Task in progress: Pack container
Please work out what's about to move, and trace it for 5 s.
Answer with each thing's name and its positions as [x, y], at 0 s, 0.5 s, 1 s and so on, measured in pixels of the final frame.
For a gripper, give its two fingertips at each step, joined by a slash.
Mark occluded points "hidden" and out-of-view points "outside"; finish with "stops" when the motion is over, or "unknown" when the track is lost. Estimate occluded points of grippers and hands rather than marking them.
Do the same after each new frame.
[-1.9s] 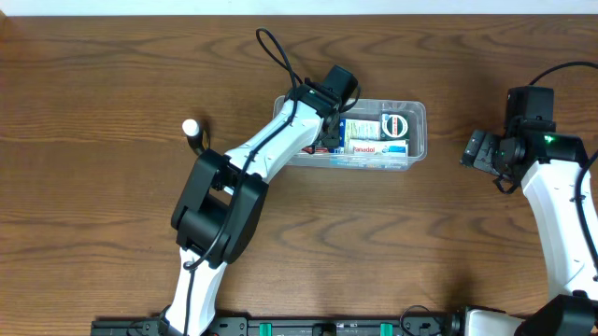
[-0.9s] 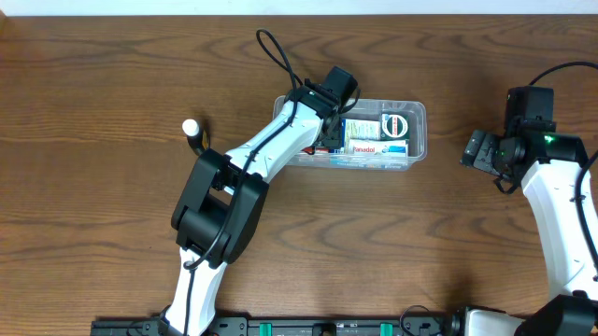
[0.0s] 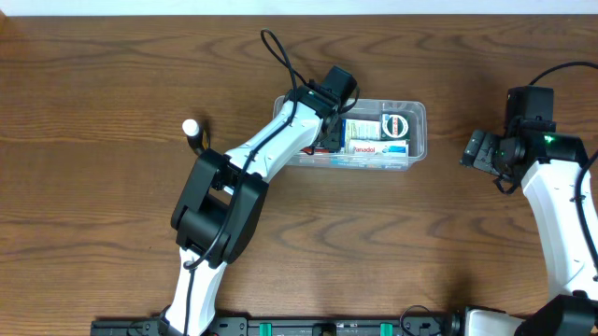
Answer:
robot's left gripper: [303, 137]/[330, 141] [305, 138]/[332, 142] [305, 130]/[338, 134] [307, 129]/[329, 131] [306, 128]/[307, 128] [294, 131]/[294, 131] [297, 137]/[298, 137] [305, 137]/[306, 137] [304, 124]/[306, 125] [188, 99]/[192, 98] [156, 96]/[184, 91]

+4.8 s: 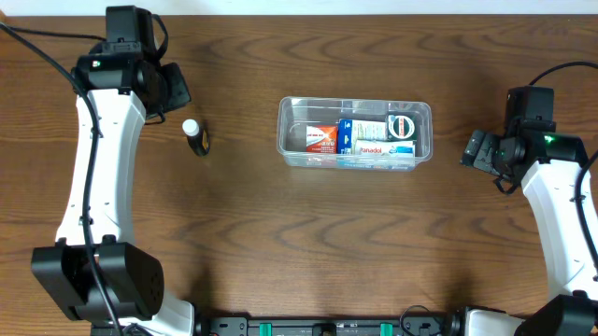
dark bottle with white cap: [196, 137] [196, 137] [196, 137] [196, 137] [196, 136] [195, 134] [195, 132] [207, 115] [231, 97] [264, 107] [291, 116]
robot's left gripper: [163, 99]/[175, 95] [162, 103]/[192, 101] [179, 129]/[205, 127] [183, 142]/[208, 139] [183, 138]/[209, 135] [188, 137]/[204, 135] [190, 137]/[202, 135] [188, 114]/[200, 112] [224, 89]/[237, 89] [266, 97]/[280, 99] [284, 111]/[298, 113]

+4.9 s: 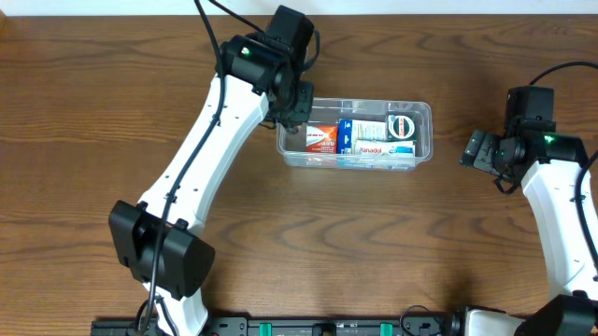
dark bottle with white cap: [291, 115] [293, 120] [295, 125] [297, 131] stops
robot's left gripper: [284, 110]/[297, 112] [293, 116]/[306, 118] [293, 127]/[306, 129] [294, 126]/[306, 128] [294, 127]/[306, 129] [293, 130]/[306, 132] [291, 130]/[308, 132] [284, 113]/[303, 115] [229, 92]/[259, 90] [148, 112]/[193, 96] [147, 112]/[191, 96]

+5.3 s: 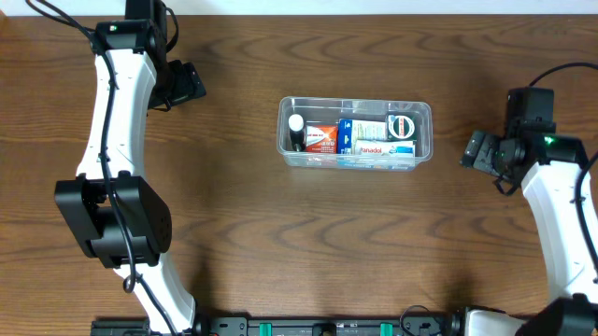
robot's left gripper: [147, 112]/[191, 96] [147, 112]/[191, 96] [147, 112]/[191, 96] [147, 112]/[191, 96] [147, 112]/[191, 96] [147, 112]/[191, 96] [144, 110]/[189, 94] [69, 101]/[130, 72] [93, 247]/[150, 219] [148, 196]/[194, 185] [147, 194]/[193, 184]
robot's right gripper: [475, 155]/[522, 173] [470, 166]/[522, 184] [464, 174]/[511, 184] [435, 185]/[486, 182] [430, 190]/[481, 185] stops

